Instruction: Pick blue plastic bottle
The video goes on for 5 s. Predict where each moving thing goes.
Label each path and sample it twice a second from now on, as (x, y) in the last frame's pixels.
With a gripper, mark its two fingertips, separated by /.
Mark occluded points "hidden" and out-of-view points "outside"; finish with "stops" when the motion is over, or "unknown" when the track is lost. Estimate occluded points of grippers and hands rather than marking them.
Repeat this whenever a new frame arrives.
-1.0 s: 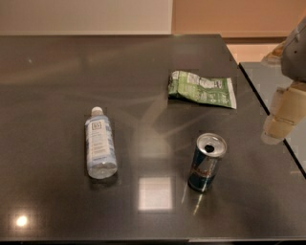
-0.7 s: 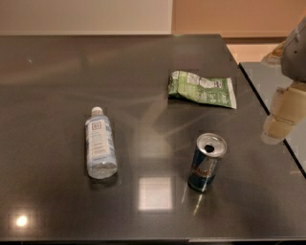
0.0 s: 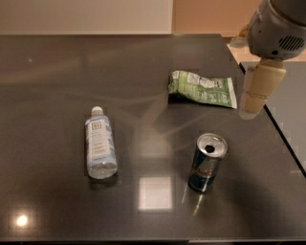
robot gripper: (231, 45)/(246, 118) (195, 47)/(224, 115) (159, 50)/(202, 111) (132, 70)/(192, 117) (105, 91)/(182, 122) (85, 108)/(174, 126) (80, 121)/(171, 128) (73, 125)/(160, 125) (66, 131)/(148, 124) (62, 139)/(138, 131) (62, 148)/(127, 137)

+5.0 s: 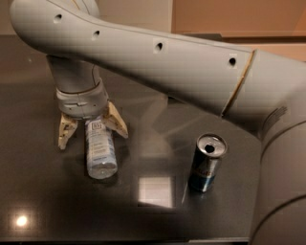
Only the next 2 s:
blue plastic bottle: (100, 145) (92, 146) (87, 139) (83, 125) (83, 104)
robot gripper: (62, 148)/(127, 137) (75, 150)/(110, 144) (71, 144)/(106, 138) (67, 130)/(103, 125) (64, 109)/(102, 107)

